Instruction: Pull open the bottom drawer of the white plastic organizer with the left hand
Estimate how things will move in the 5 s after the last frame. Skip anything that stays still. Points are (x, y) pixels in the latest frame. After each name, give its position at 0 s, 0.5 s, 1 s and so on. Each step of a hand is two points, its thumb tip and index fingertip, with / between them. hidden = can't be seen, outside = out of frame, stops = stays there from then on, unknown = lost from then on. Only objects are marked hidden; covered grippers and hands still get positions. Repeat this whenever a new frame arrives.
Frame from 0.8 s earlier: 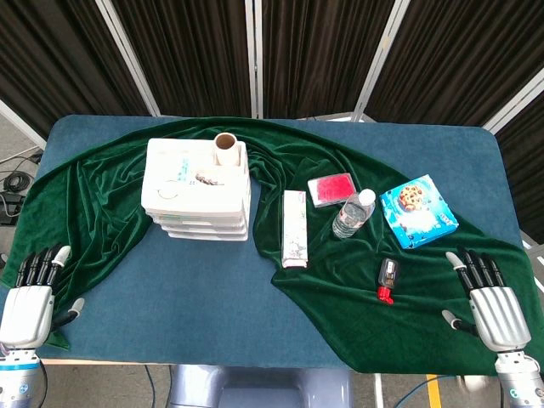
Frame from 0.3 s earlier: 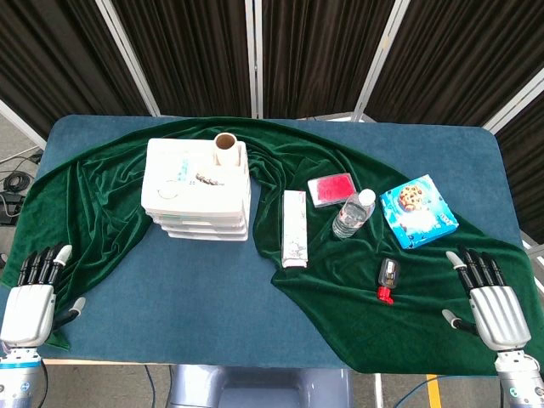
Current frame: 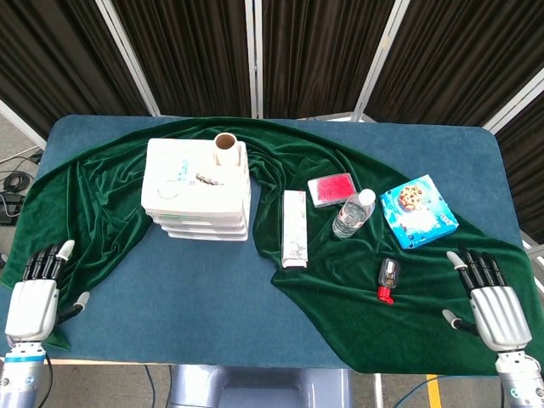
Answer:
clear plastic organizer drawer: (208, 209) (208, 209) (208, 209) (208, 209) (208, 209) (208, 209) (208, 209) (209, 212) (210, 218) (209, 222) (209, 224)
left hand: (86, 294)/(71, 242) (126, 284)/(122, 243) (161, 274)/(164, 242) (189, 267)/(192, 240) (203, 266)/(206, 240) (211, 264)/(213, 239) (215, 262)/(217, 239) (217, 264)/(220, 241) (217, 272)/(222, 248) (207, 279)/(213, 253) (197, 288)/(204, 258)

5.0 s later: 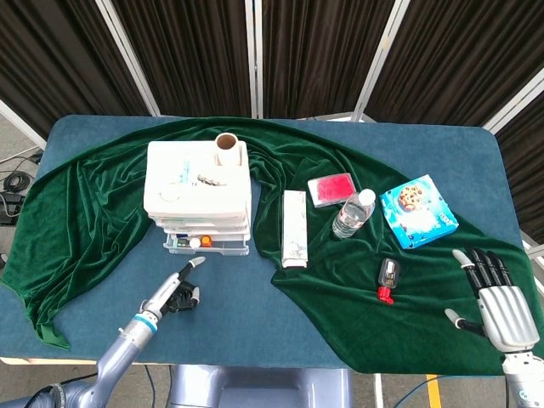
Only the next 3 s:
clear plastic organizer drawer: (209, 224) (209, 224) (209, 224) (209, 230) (210, 242) (210, 249) (210, 249)
left hand: (197, 288)/(204, 258) (188, 285)/(197, 250) (189, 274)/(197, 244) (191, 273)/(197, 250) (193, 283)/(197, 263) (191, 288)/(198, 259) (171, 291)/(175, 249)

